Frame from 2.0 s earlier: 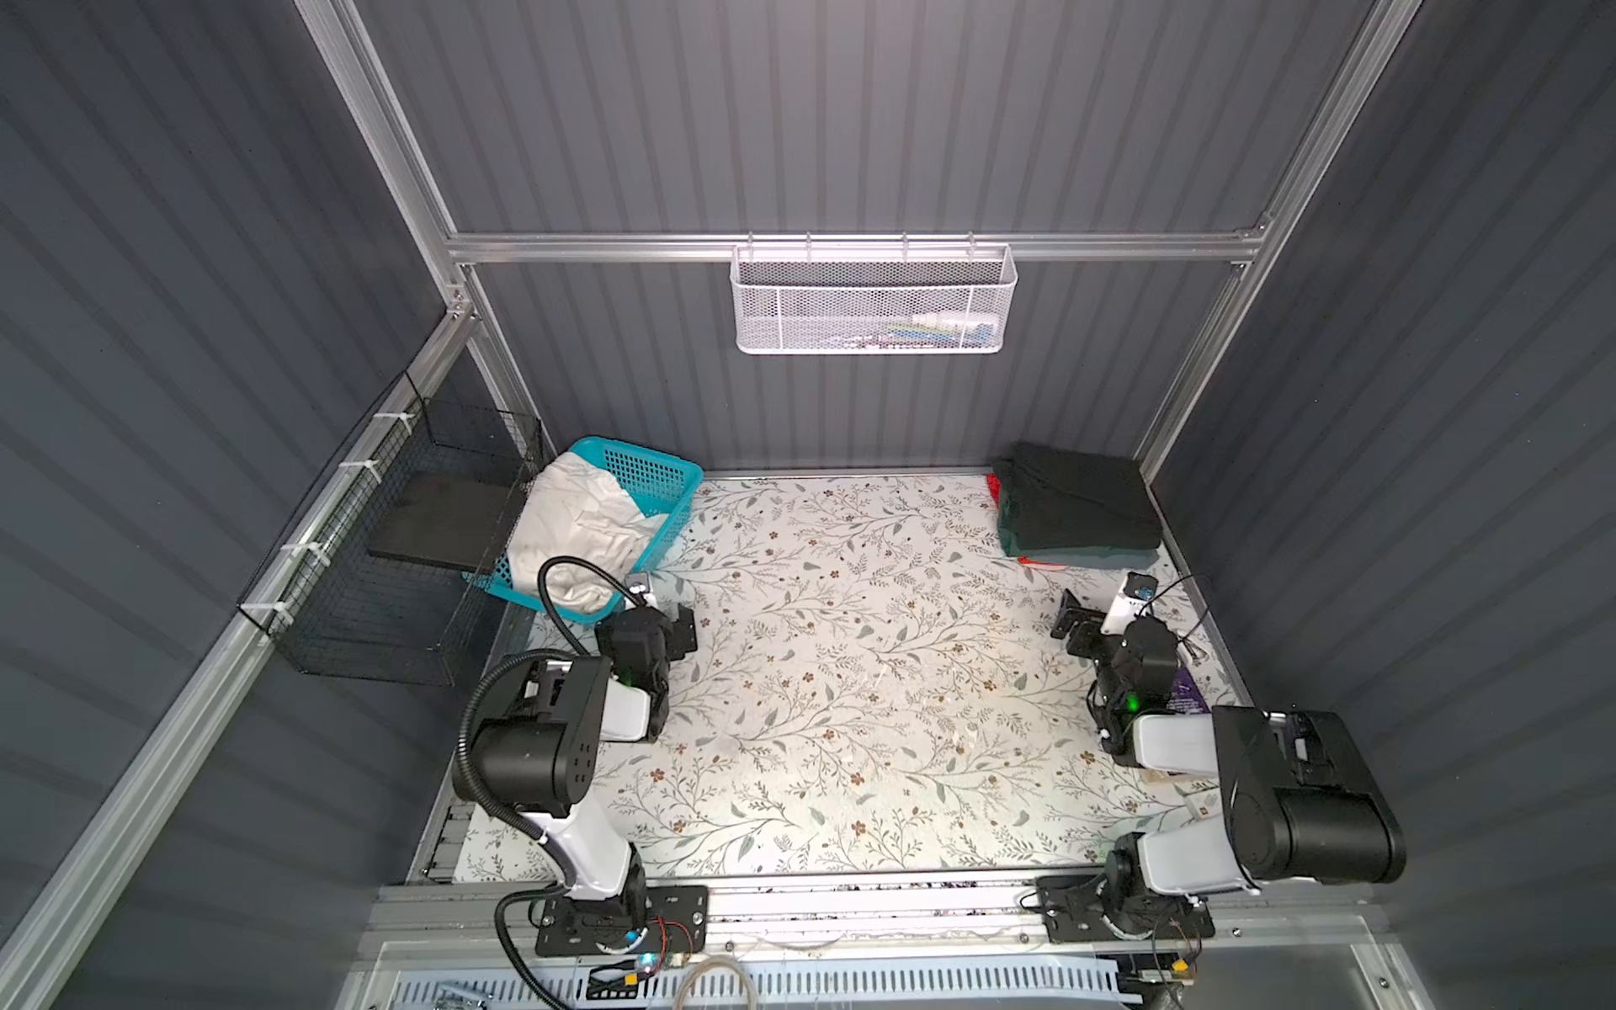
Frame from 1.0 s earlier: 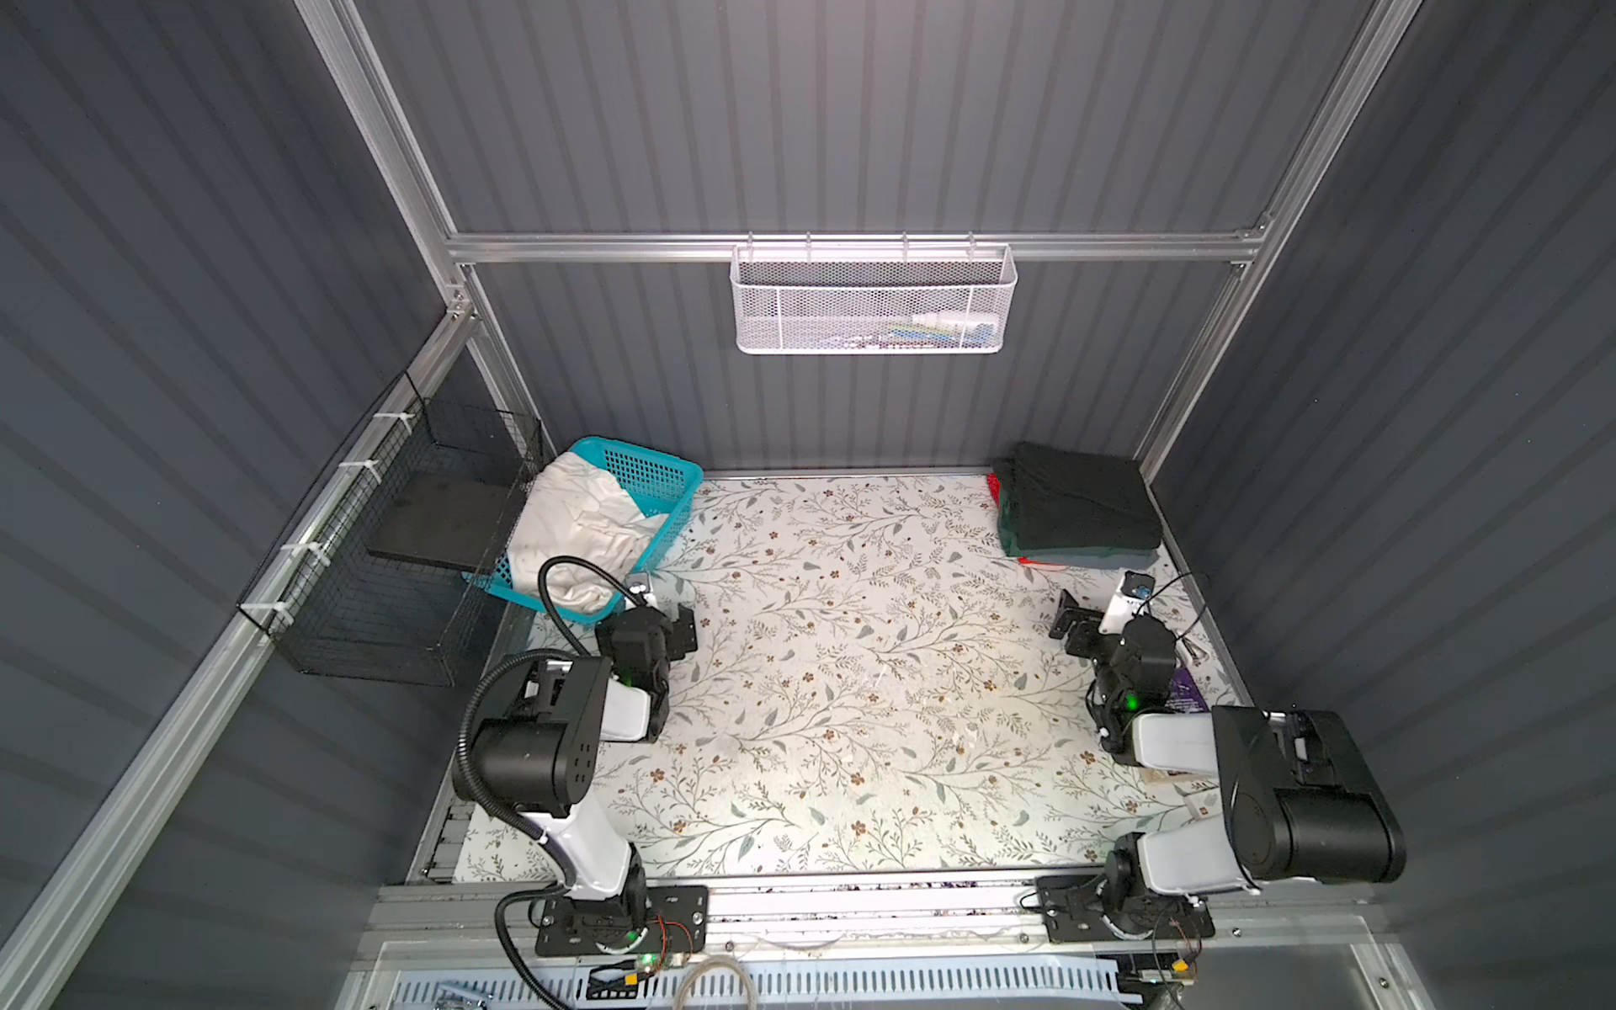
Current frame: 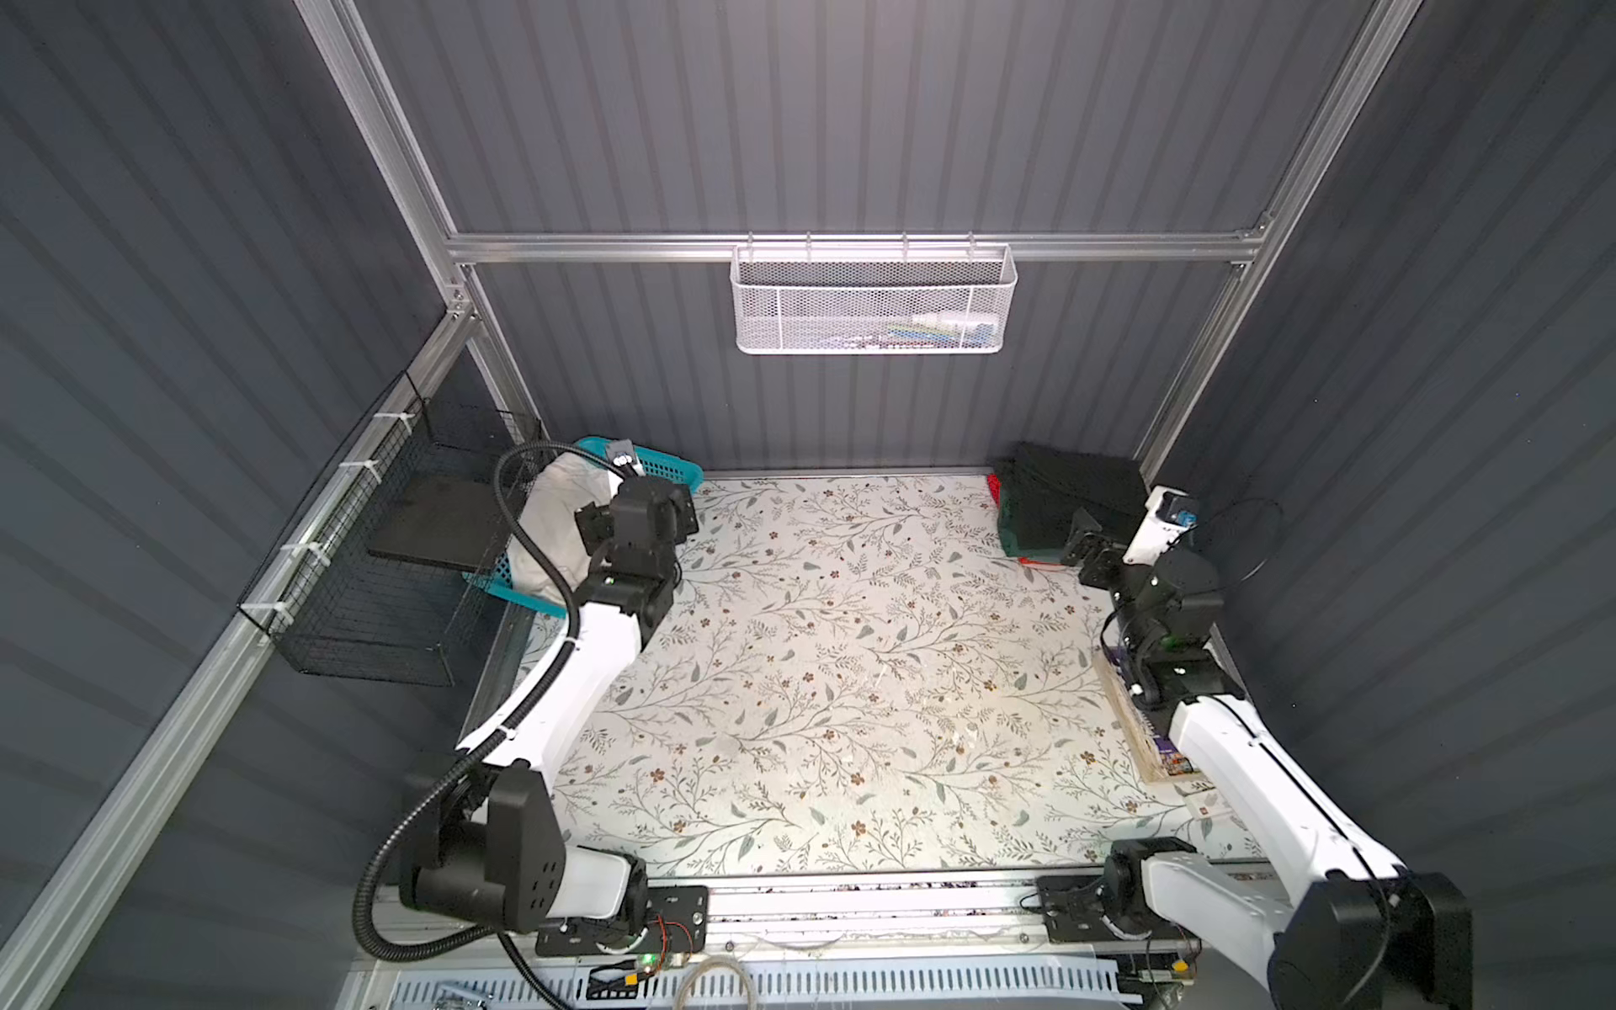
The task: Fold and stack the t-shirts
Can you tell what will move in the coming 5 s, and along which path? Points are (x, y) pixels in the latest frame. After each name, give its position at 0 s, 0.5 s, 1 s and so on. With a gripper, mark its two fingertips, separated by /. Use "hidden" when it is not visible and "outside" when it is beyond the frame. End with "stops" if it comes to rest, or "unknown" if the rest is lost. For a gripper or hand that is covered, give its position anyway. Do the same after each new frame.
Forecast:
white t-shirt with black print: (581, 528) (581, 528) (581, 528) (581, 528) (581, 528) (581, 528) (581, 528) (598, 505) (649, 487) (763, 489) (840, 519)
teal plastic basket: (591, 530) (591, 530) (591, 530) (591, 530) (591, 530) (591, 530) (591, 530) (591, 533) (616, 545) (634, 542) (643, 540)
left gripper: (662, 492)/(694, 500) (674, 460)/(704, 462) (624, 513)/(649, 518) (616, 550)/(641, 555) (615, 561)/(640, 567) (612, 567)/(634, 572) (624, 548)/(634, 550) (646, 429)/(654, 432) (750, 417)/(760, 419) (838, 418)/(848, 421) (890, 432)/(900, 435)
right gripper: (1081, 523)/(1063, 558) (1055, 548)/(1045, 586) (1033, 583)/(1045, 624) (1038, 596)/(1050, 639) (1038, 599)/(1050, 642) stops

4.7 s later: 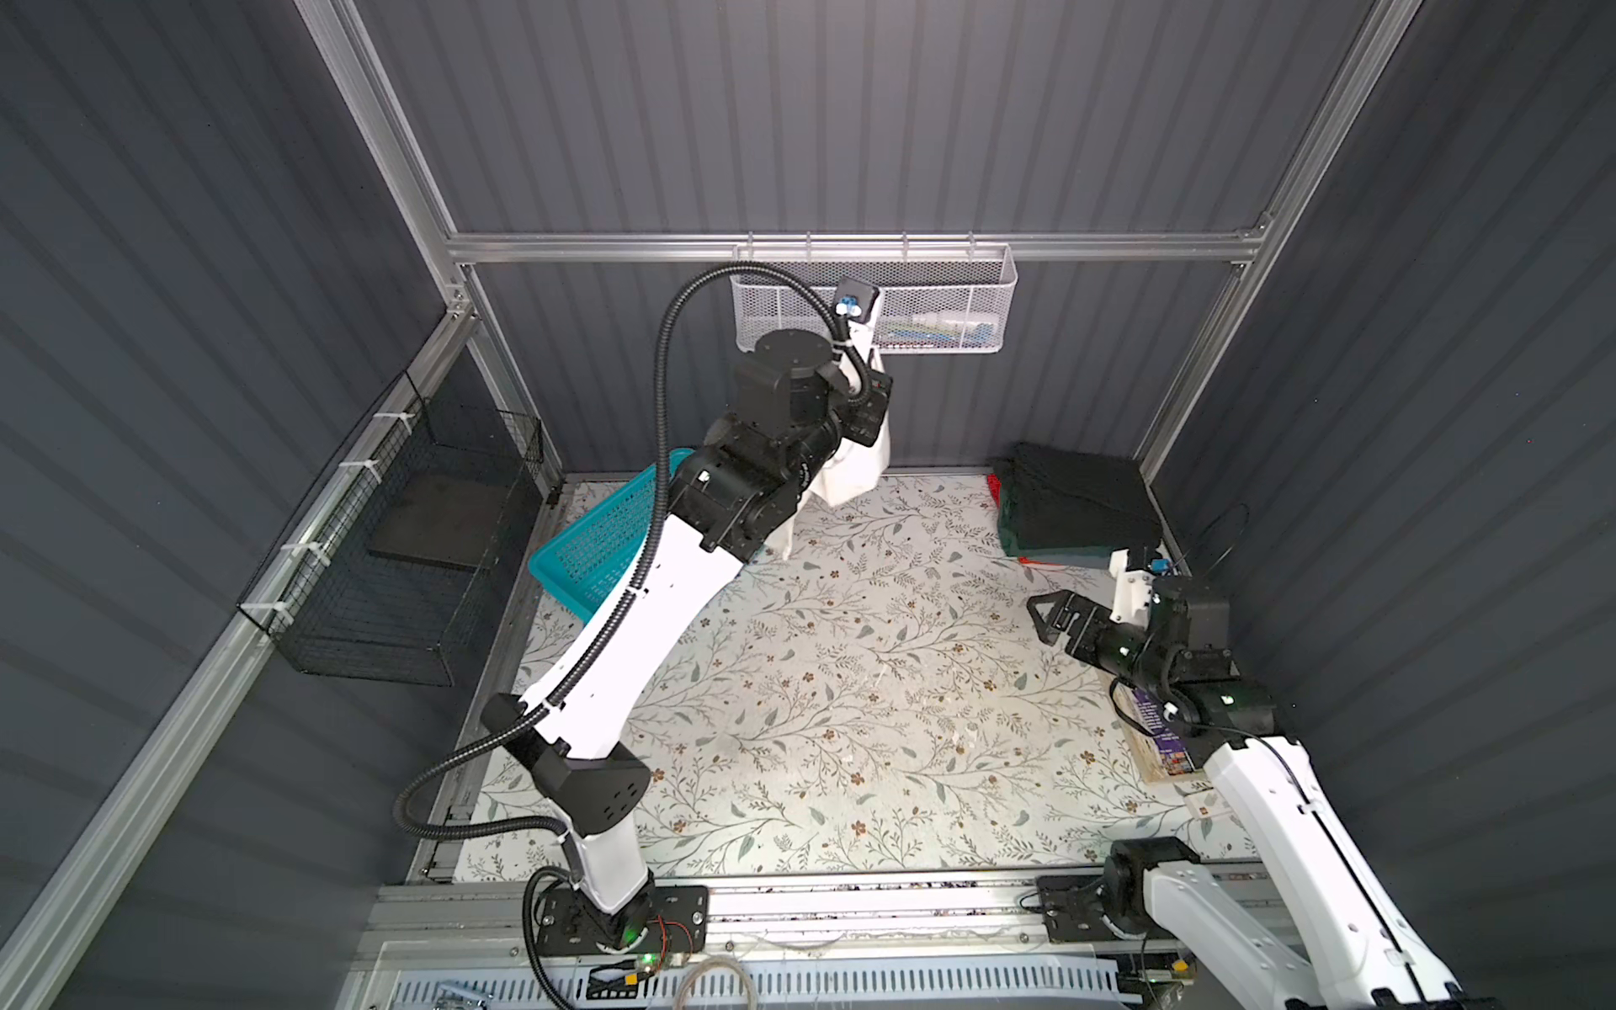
white t-shirt with black print: (808, 490) (861, 539) (914, 588) (896, 614) stops
teal plastic basket: (641, 540) (644, 540) (646, 540) (646, 540) (643, 541) (628, 546) (601, 554) (583, 554) (581, 551) (578, 543) (573, 533)
left gripper: (874, 419)/(884, 422) (900, 441)/(910, 444) (927, 462)/(937, 467) (868, 505)/(857, 544) (780, 554)/(772, 584) (751, 563)/(746, 588) (714, 544)/(709, 567) (696, 528)/(691, 550) (691, 517)/(686, 537) (693, 509)/(688, 530) (699, 500)/(697, 523)

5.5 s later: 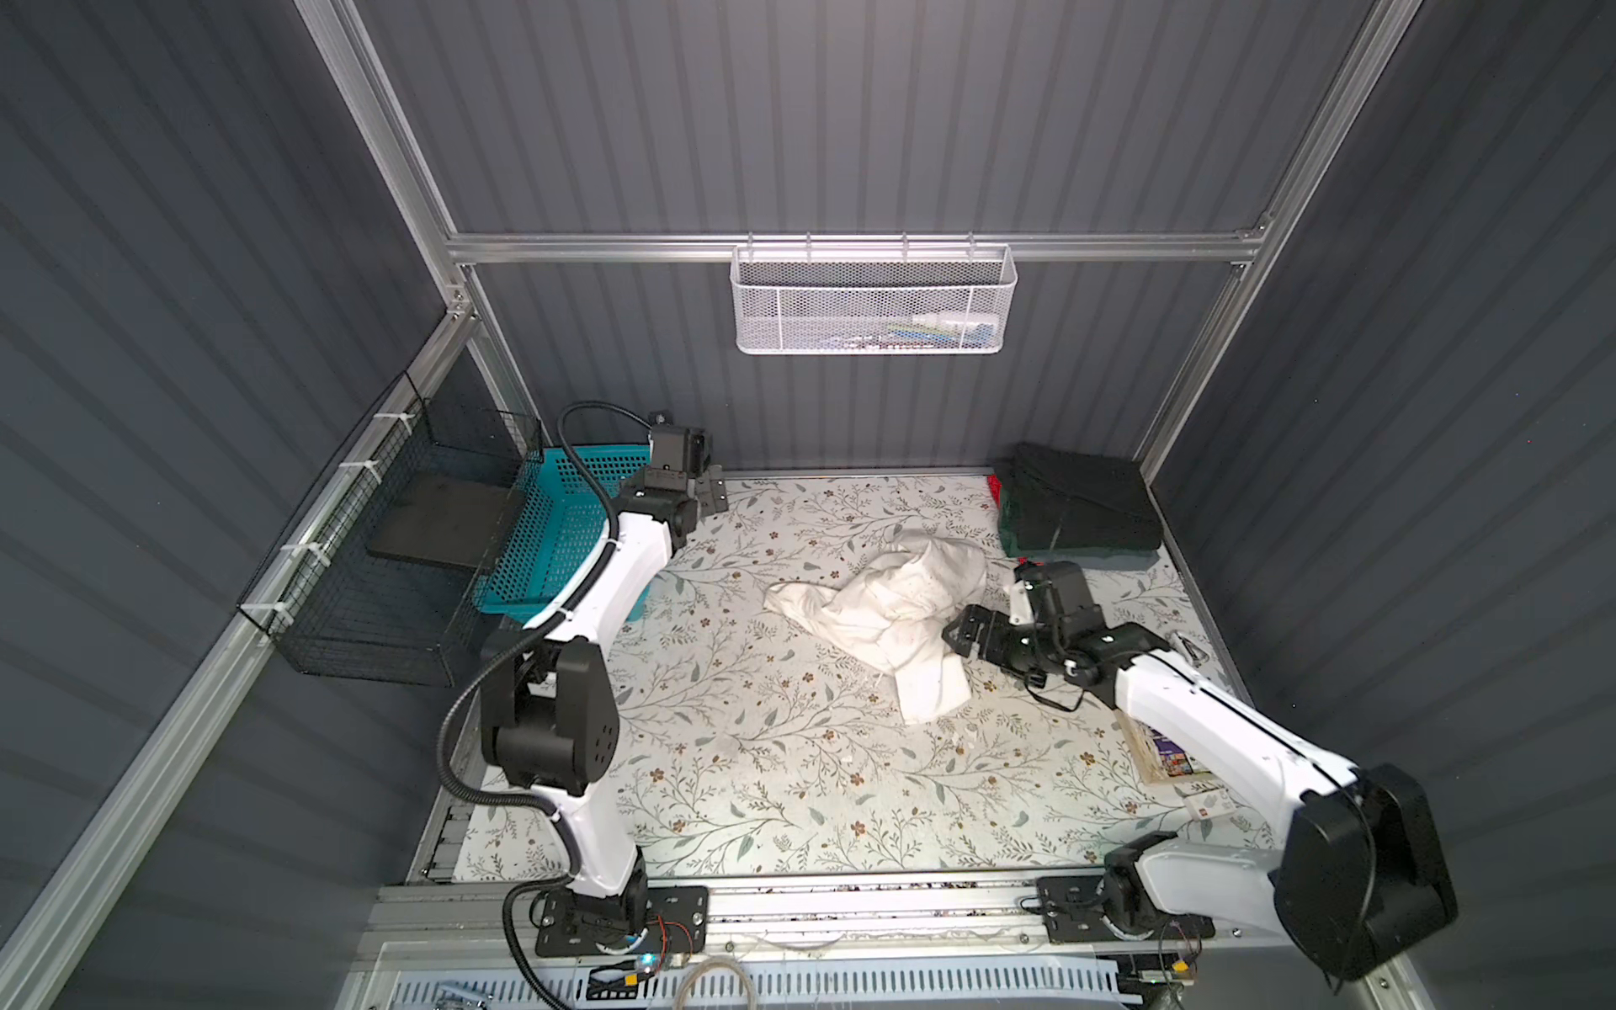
white t-shirt with black print: (896, 614) (896, 614) (904, 625) (921, 642) (918, 648) (906, 643) (899, 634) (902, 631) (904, 631) (901, 629) (889, 620)
left gripper: (722, 477)/(727, 508) (736, 528)/(745, 563) (764, 568)/(771, 606) (804, 605)/(806, 645) (817, 624)/(814, 666) (810, 629)/(807, 671) (814, 634)/(813, 675) (858, 631)/(855, 670) (875, 627)/(873, 654) (866, 608)/(863, 620) (826, 541)/(824, 554)
right gripper: (952, 621)/(954, 651) (935, 648)/(934, 670) (946, 655)/(942, 673) (979, 654)/(974, 670) (955, 615)/(950, 630) (904, 553)/(897, 575) (908, 538)/(901, 568) (972, 629)/(963, 662) (972, 674)/(964, 701) (974, 689)/(969, 704) (983, 698)/(978, 715)

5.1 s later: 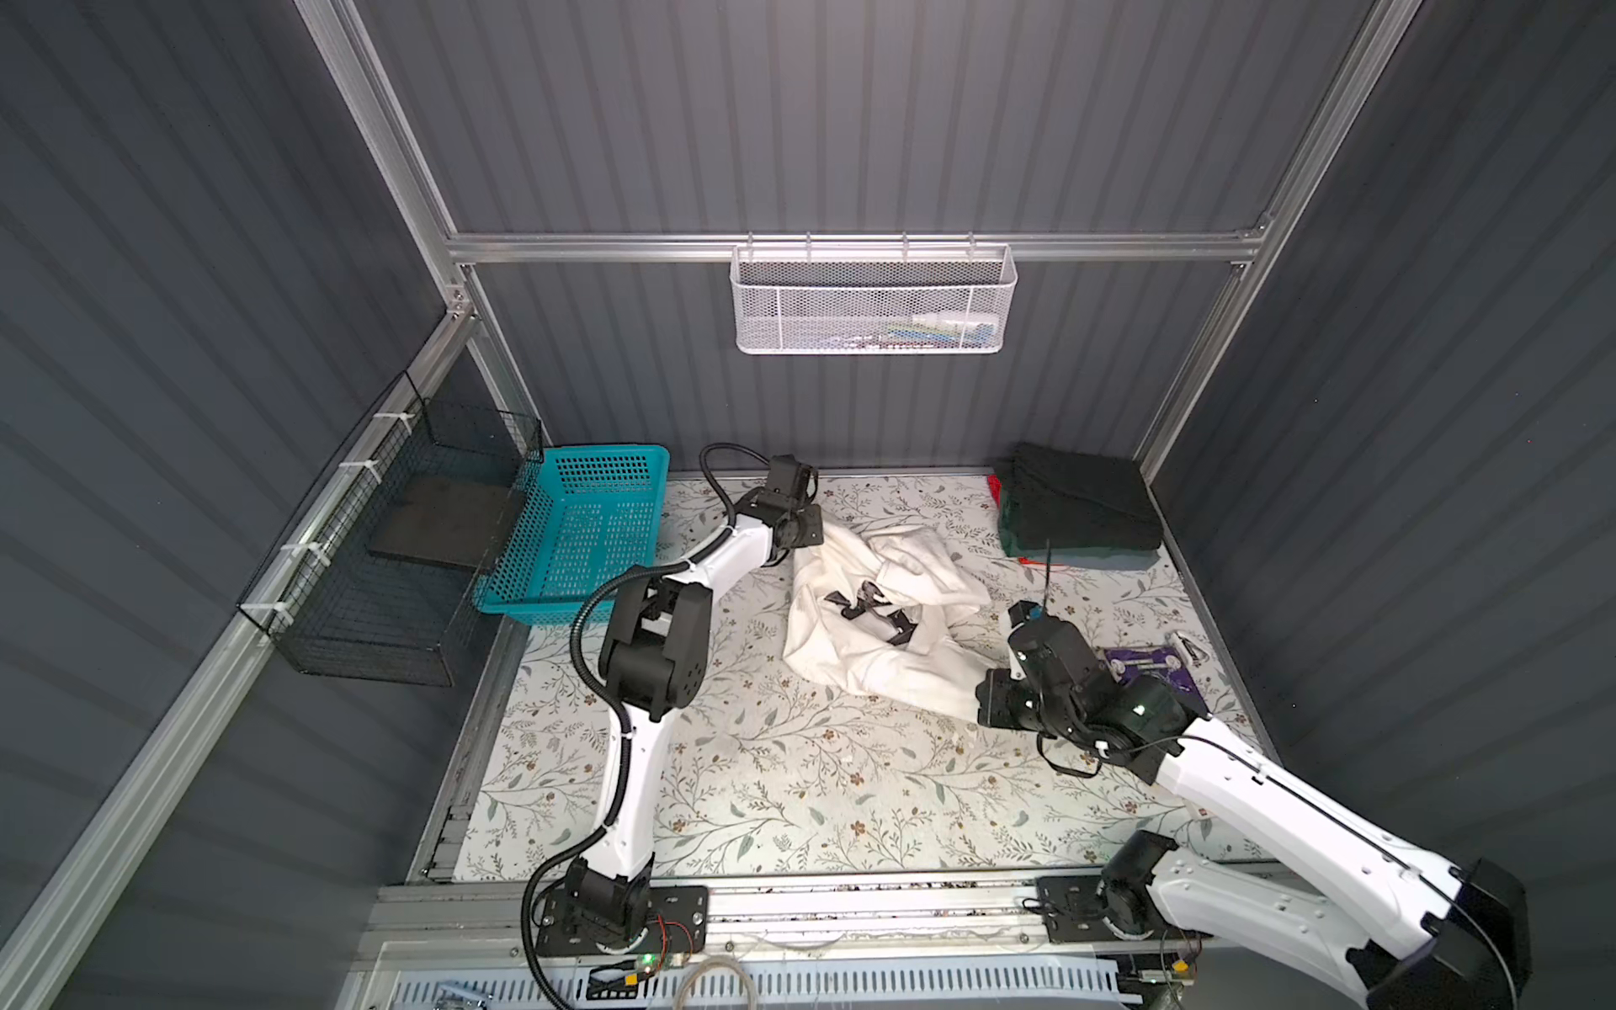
white t-shirt with black print: (886, 619) (875, 620) (863, 621) (861, 621) (861, 621) (861, 621) (861, 622) (861, 623) (866, 594) (872, 557) (869, 538)
left gripper: (818, 528)/(816, 540) (791, 530)/(794, 554) (763, 532)/(772, 568) (802, 609)/(808, 650) (849, 677)/(850, 720) (871, 700)/(870, 738) (867, 702)/(866, 730) (864, 704)/(862, 721) (837, 624)/(836, 638) (804, 524)/(805, 536) (770, 458)/(772, 468)
right gripper: (985, 699)/(980, 717) (958, 660)/(953, 686) (932, 621)/(927, 655) (918, 606)/(913, 640) (914, 597)/(908, 630) (915, 589)/(912, 620) (918, 593)/(915, 616) (921, 598)/(918, 612) (936, 569)/(934, 582) (955, 532)/(952, 545) (976, 526)/(973, 539)

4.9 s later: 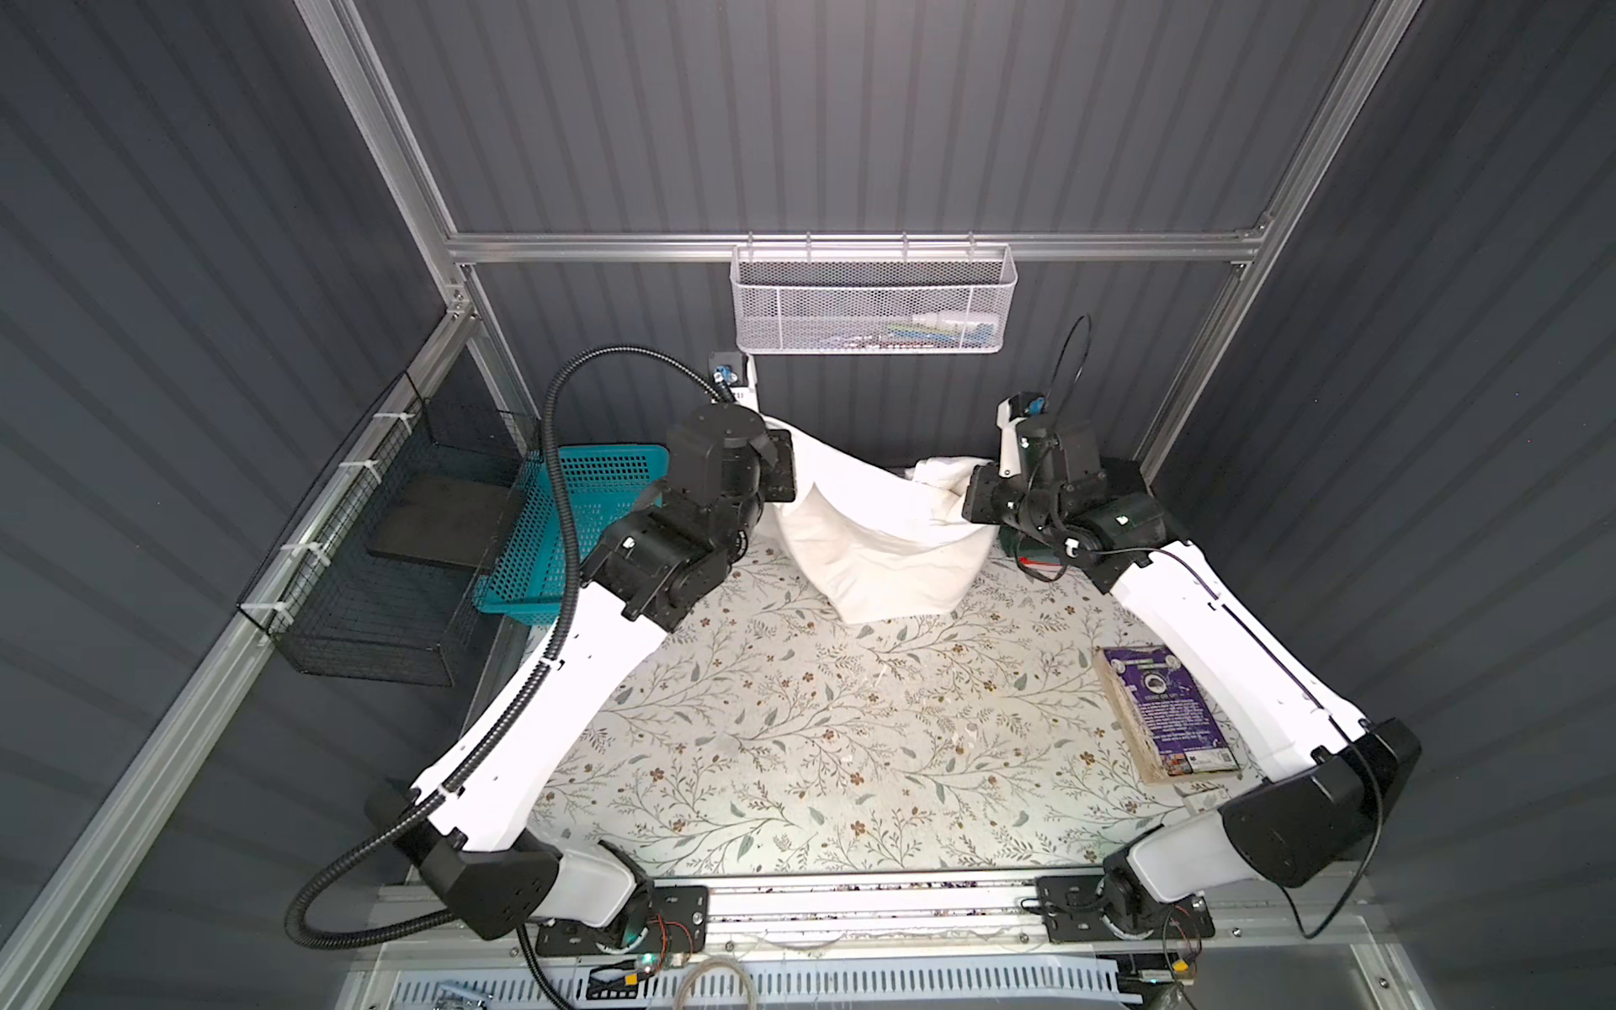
white t-shirt with black print: (876, 528) (846, 575) (851, 574) (862, 522) (849, 623) (836, 659) stops
left gripper: (778, 444)/(780, 454) (750, 500)/(752, 511) (762, 487)/(764, 497) (724, 466)/(726, 476) (709, 635)/(710, 664) (727, 645)/(732, 687) (768, 564)/(777, 605) (781, 515)/(789, 554) (781, 504)/(788, 542) stops
right gripper: (970, 502)/(967, 515) (992, 593)/(990, 606) (990, 555)/(987, 568) (1022, 528)/(1019, 540) (1039, 633)/(1033, 661) (1005, 612)/(993, 649) (985, 582)/(971, 616) (994, 581)/(983, 610) stops

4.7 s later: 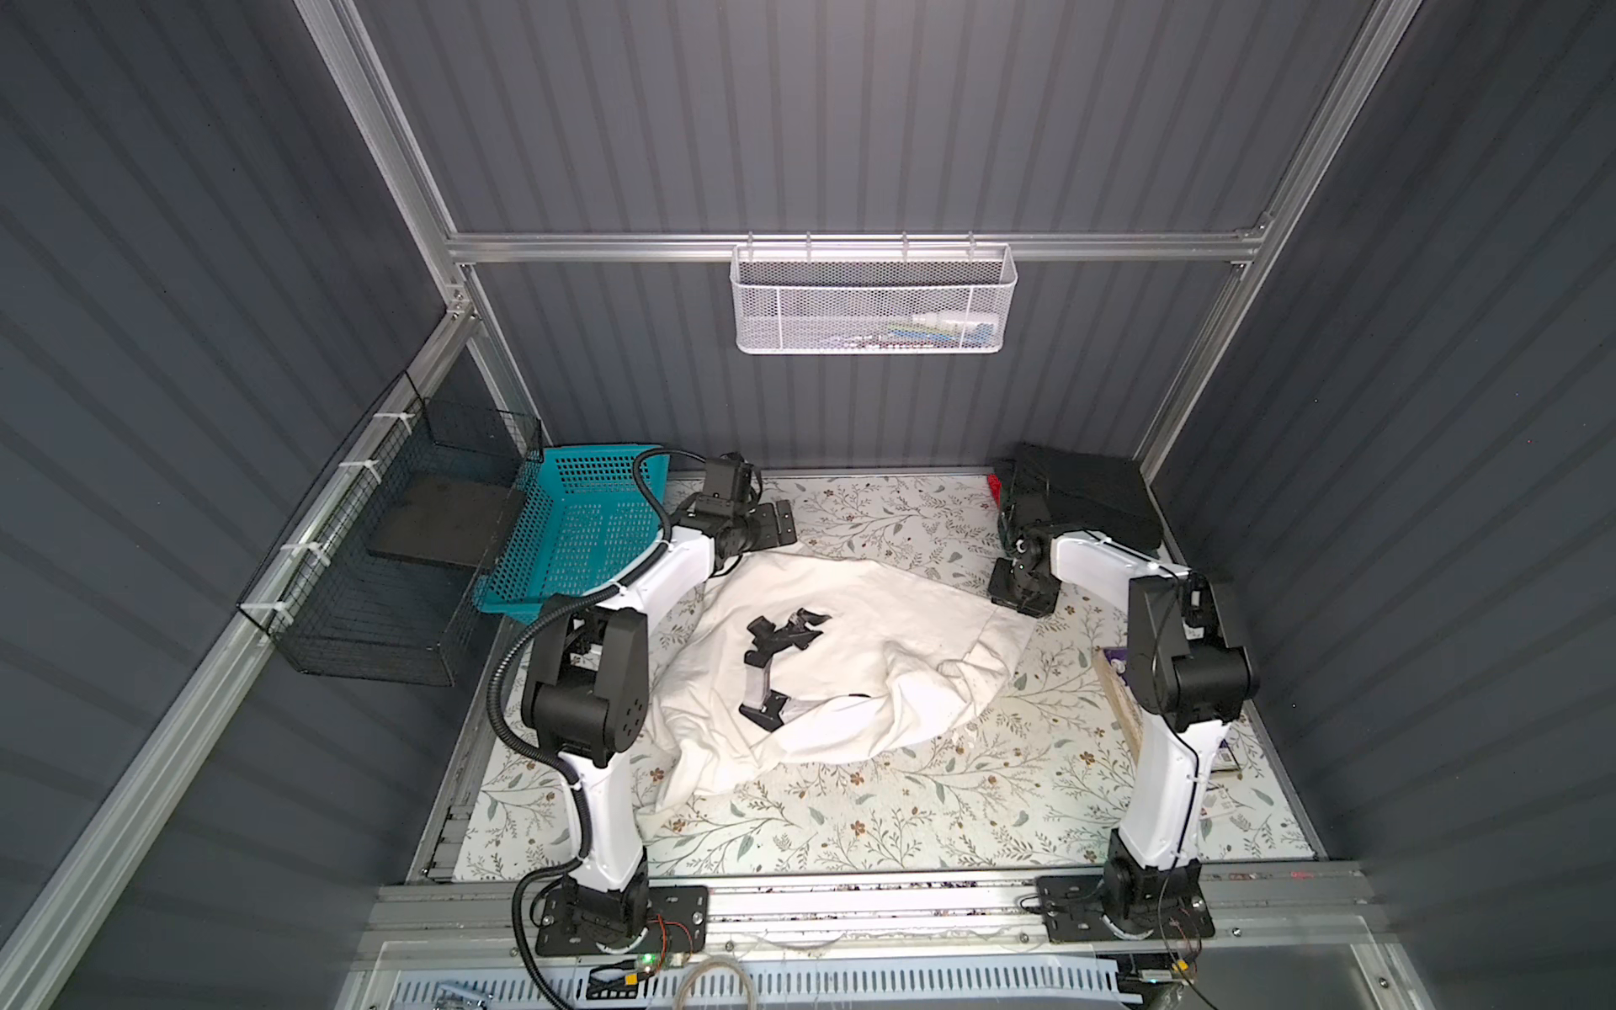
white t-shirt with black print: (828, 662) (828, 662) (828, 662) (828, 662) (827, 658) (825, 647) (823, 581) (828, 524) (836, 508) (858, 561) (863, 575)
left gripper: (788, 502)/(795, 540) (788, 502)/(795, 540) (786, 498)/(791, 536) (788, 509)/(790, 541) (787, 514)/(787, 538) (778, 503)/(778, 521) (742, 428)/(744, 441) (655, 390)/(659, 402) (568, 386)/(573, 399) (644, 356)/(649, 369) (729, 394)/(732, 404)
right gripper: (997, 576)/(990, 601) (997, 578)/(990, 603) (1023, 592)/(1018, 609) (1030, 611)/(1025, 626) (1031, 605)/(1026, 620) (1032, 560)/(1029, 573) (1050, 497)/(1047, 510) (1104, 444)/(1100, 456) (1182, 404)/(1177, 417) (1162, 384)/(1156, 396) (1055, 441)/(1052, 453)

